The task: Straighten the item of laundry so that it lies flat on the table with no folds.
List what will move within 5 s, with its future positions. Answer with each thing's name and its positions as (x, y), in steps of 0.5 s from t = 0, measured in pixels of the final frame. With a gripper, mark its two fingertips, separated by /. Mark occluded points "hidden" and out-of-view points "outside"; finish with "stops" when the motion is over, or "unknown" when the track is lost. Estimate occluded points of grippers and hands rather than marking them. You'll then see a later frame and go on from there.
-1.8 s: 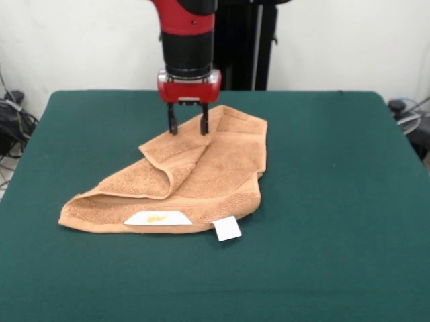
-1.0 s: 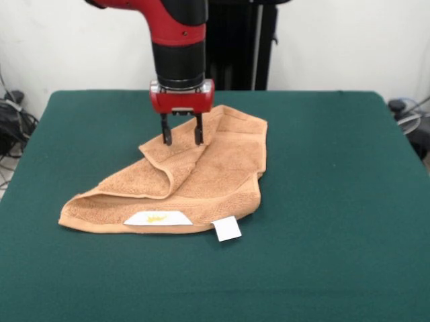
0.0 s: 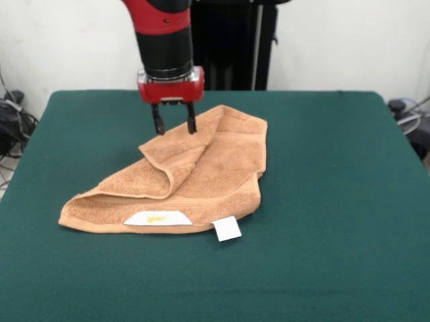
gripper: (192, 132)/(170, 134) (172, 138)/(149, 140) (166, 149)/(143, 150) (170, 156)/(148, 159) (172, 160)/(150, 163) (170, 159)/(148, 162) (167, 152)/(144, 155) (162, 147)/(138, 150) (155, 148)/(132, 151) (161, 153)/(139, 157) (170, 164)/(148, 168)

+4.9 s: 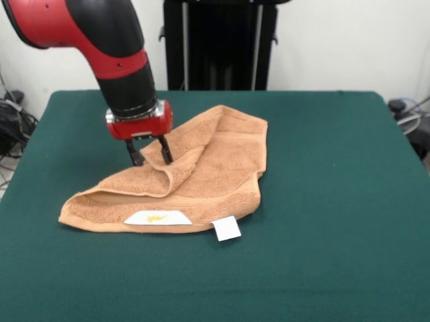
orange towel: (184, 179) (184, 179) (184, 179) (184, 179) (184, 178) (184, 178) (181, 173) stops
gripper: (169, 162)/(147, 166) (169, 164)/(148, 168) (167, 165)/(148, 168) (156, 166)/(156, 166) (156, 166)/(156, 166) (157, 159)/(157, 159) (161, 144)/(161, 144) (165, 139)/(165, 139) (169, 140)/(169, 140) (172, 138)/(172, 138) (173, 137)/(173, 137)

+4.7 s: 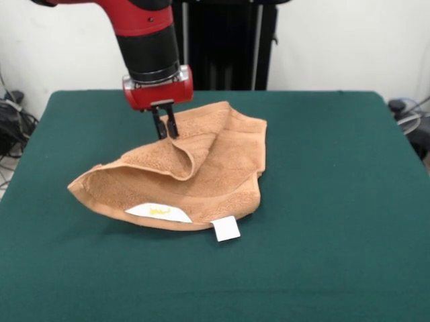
gripper: (173, 137)/(173, 137) (173, 137)/(173, 137) (173, 137)/(173, 137) (173, 137)/(173, 137) (173, 137)/(173, 137) (173, 137)/(173, 137) (185, 135)/(161, 140) (188, 135)/(164, 140) (188, 135)/(164, 140) (179, 137)/(175, 137) (177, 137)/(177, 137)

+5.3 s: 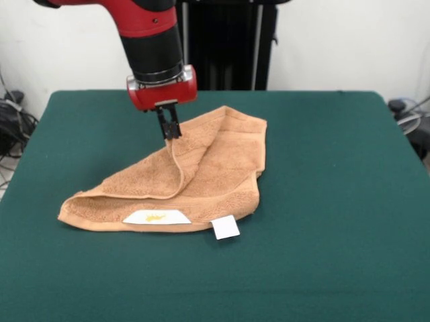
gripper: (177, 137)/(177, 137) (177, 133)/(177, 133) (186, 117)/(186, 117) (185, 107)/(185, 107) (190, 109)/(190, 109) (193, 113)/(193, 113) (181, 120)/(181, 120) (164, 130)/(164, 130) (140, 139)/(140, 139) (135, 143)/(135, 143) (139, 149)/(139, 149)

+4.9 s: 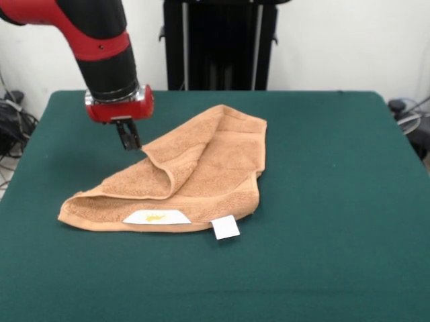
gripper: (137, 148)/(137, 148) (147, 153)/(147, 153) (148, 153)/(148, 153) (148, 153)/(148, 153) (148, 153)/(148, 153) (148, 153)/(148, 153) (157, 151)/(136, 154) (157, 151)/(136, 154) (156, 151)/(135, 154) (150, 147)/(128, 151) (139, 144)/(116, 146)

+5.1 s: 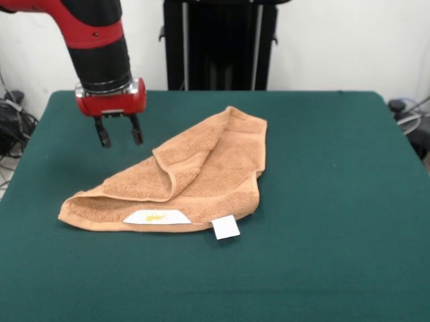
gripper: (139, 144)/(116, 146) (146, 147)/(123, 150) (160, 151)/(138, 154) (169, 152)/(148, 157) (173, 152)/(152, 156) (181, 148)/(160, 153) (185, 144)/(164, 149) (187, 142)/(166, 147) (194, 144)/(173, 149) (196, 150)/(176, 155) (187, 156)/(185, 156)

